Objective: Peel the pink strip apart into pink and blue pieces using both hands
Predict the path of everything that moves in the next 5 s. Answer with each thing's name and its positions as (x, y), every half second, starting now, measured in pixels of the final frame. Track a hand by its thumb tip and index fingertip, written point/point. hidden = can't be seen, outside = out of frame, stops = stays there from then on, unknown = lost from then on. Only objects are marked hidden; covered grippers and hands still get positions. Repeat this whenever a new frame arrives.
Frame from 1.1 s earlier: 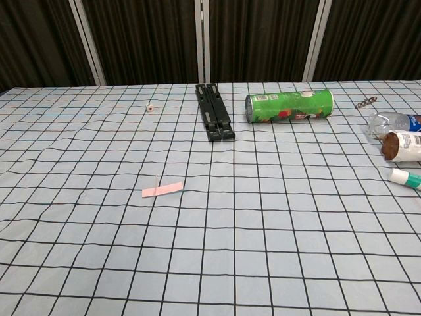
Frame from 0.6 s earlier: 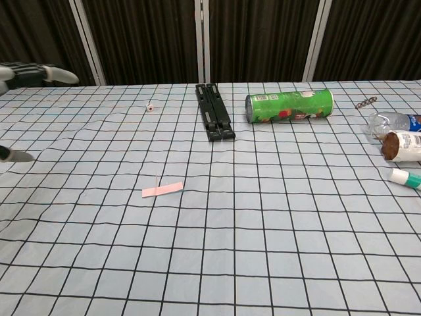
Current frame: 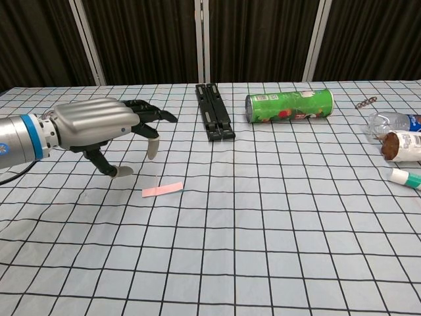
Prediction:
pink paper strip: (160, 189) (160, 189) (160, 189) (161, 186) (171, 159) (202, 110) (246, 74) (249, 79) (261, 80) (267, 80) (273, 80)
blue paper strip: (163, 190) (163, 190) (163, 190) (164, 188) (175, 163) (205, 121) (247, 96) (253, 102) (266, 103) (270, 102) (276, 102)
left robot hand: (132, 171)/(151, 159) (147, 175)/(163, 166) (155, 174)/(165, 169) (154, 172)/(157, 171) (165, 143)/(166, 142) (198, 94)/(198, 92) (244, 60)/(245, 58) (248, 66)/(247, 65) (258, 68)/(257, 66) (265, 69)/(263, 66) (270, 70)/(269, 67)
right robot hand: outside outside outside outside outside outside (298, 123)/(291, 91) (280, 122)/(281, 94) (276, 120)/(278, 98) (279, 117)/(280, 101) (281, 114)/(282, 101)

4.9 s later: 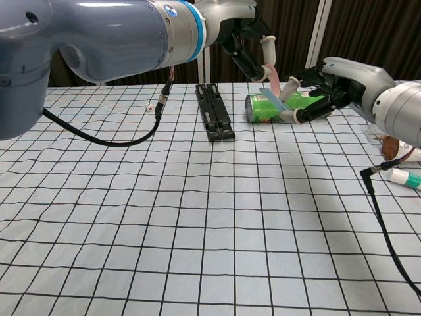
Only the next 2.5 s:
pink paper strip: (274, 80) (271, 81) (270, 74) (267, 55) (155, 86) (139, 159)
blue paper strip: (276, 101) (276, 105) (280, 112) (291, 128) (295, 157) (267, 188)
left robot hand: (271, 69)/(270, 66) (266, 73)/(265, 70) (266, 65)/(265, 61) (259, 43)/(259, 39) (148, 76)/(147, 72) (57, 112)/(78, 38)
right robot hand: (280, 115)/(281, 101) (284, 110)/(286, 103) (287, 119)/(289, 113) (297, 135)/(299, 130) (308, 157)/(307, 146) (338, 158)/(322, 89)

